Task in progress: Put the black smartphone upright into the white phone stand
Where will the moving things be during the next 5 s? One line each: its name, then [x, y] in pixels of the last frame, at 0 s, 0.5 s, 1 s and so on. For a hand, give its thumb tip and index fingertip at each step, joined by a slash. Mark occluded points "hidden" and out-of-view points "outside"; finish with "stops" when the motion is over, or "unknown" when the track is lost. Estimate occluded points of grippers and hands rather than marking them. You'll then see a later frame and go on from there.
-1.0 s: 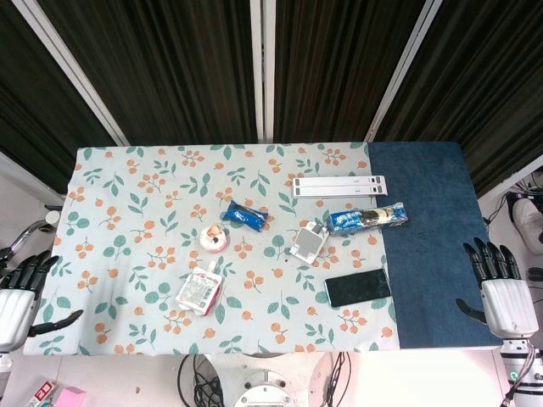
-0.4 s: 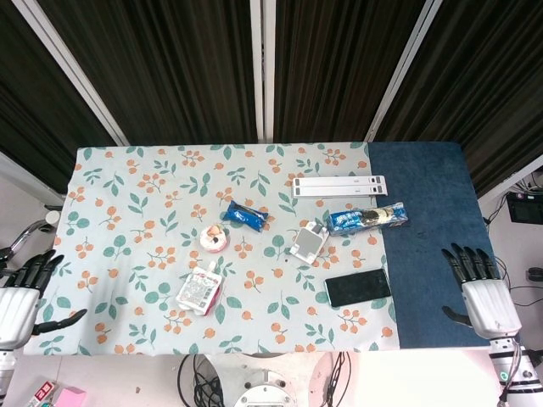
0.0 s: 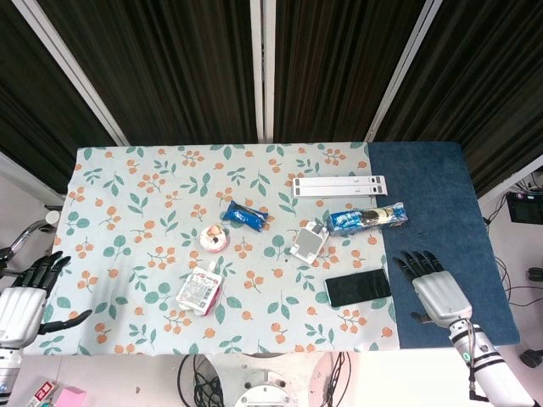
black smartphone: [358, 287] [358, 287] [358, 287] [358, 287] [358, 287] [357, 286] [358, 281] [362, 272] [363, 239] [344, 223] [325, 225]
right robot hand: [411, 314]/[394, 258] [378, 304]/[356, 254] [370, 304]/[348, 259] [368, 303]/[348, 261] [368, 302]/[351, 267] [367, 300]/[353, 267] [369, 295]/[355, 262] [373, 287]/[358, 254] [369, 254]/[348, 229] [357, 234]/[321, 222] [345, 232]/[301, 225]

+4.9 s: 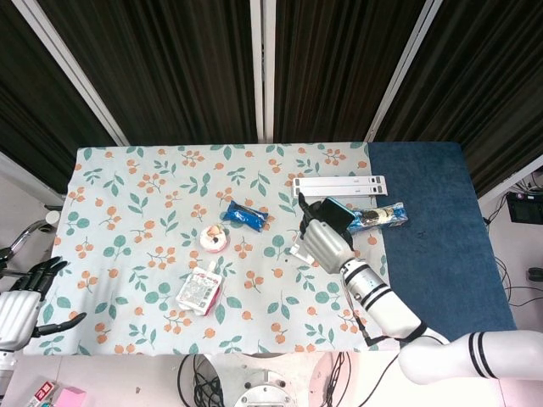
black smartphone: [327, 224] [316, 227] [314, 229] [312, 231] [309, 232] [309, 232] [309, 232] stops
left robot hand: [86, 314]/[67, 262] [81, 314]/[62, 263] [78, 314]/[60, 263] [76, 314]/[58, 264] [74, 314]/[56, 266] [74, 315]/[55, 266] [73, 315]/[55, 266] [73, 315]/[55, 266] [73, 316]/[54, 267] [71, 316]/[52, 266] [70, 315]/[49, 265]
right robot hand: [348, 232]/[303, 224] [334, 232]/[291, 228] [333, 235]/[292, 228] [330, 237]/[292, 229] [327, 237]/[290, 228] [326, 237]/[289, 228] [326, 238]/[290, 228] [327, 238]/[287, 230] [328, 239]/[280, 231] [327, 239]/[276, 225] [324, 240]/[279, 215]

